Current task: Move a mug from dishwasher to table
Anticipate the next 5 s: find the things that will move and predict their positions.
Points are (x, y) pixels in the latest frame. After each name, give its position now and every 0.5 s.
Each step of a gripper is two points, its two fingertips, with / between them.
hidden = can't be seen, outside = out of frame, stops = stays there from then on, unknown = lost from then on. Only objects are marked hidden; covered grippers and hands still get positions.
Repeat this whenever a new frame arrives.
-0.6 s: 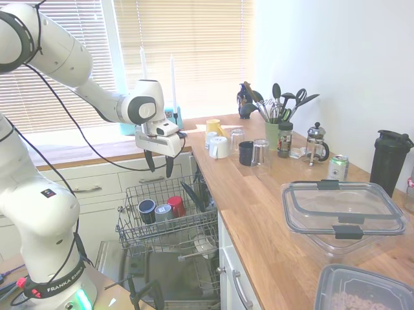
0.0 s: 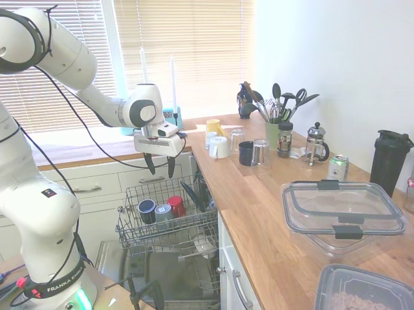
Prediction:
gripper: (171, 176)/(155, 173) (169, 189)/(151, 190) (176, 199)/(158, 201) (174, 207)/(156, 210) (172, 213)/(154, 216) (174, 217)/(156, 220) (176, 221)/(158, 224) (177, 222)/(159, 225) (177, 224)/(160, 228) (177, 225)/(161, 228) (174, 226)/(166, 228)

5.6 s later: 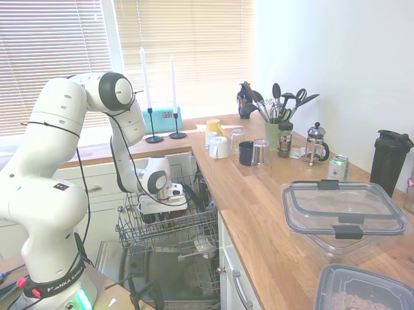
grey mug: (164, 217) (164, 214) (164, 202) (168, 187) (169, 175) (171, 163) (182, 153) (196, 157) (206, 159) (214, 158) (218, 157)
gripper: (169, 227)/(167, 227) (168, 222)/(166, 223) (166, 211)/(165, 212) (167, 197)/(165, 197) (166, 187)/(164, 187) (166, 171)/(164, 171) (177, 159)/(175, 159) (191, 164)/(189, 164) (200, 167)/(198, 166) (212, 167)/(210, 166) (214, 165)/(212, 164)

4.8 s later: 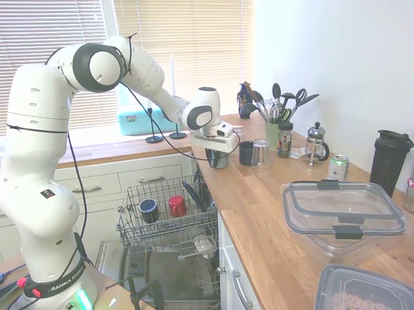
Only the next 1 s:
gripper: (214, 165)/(212, 165) (214, 166)/(212, 165) (212, 162)/(204, 160)

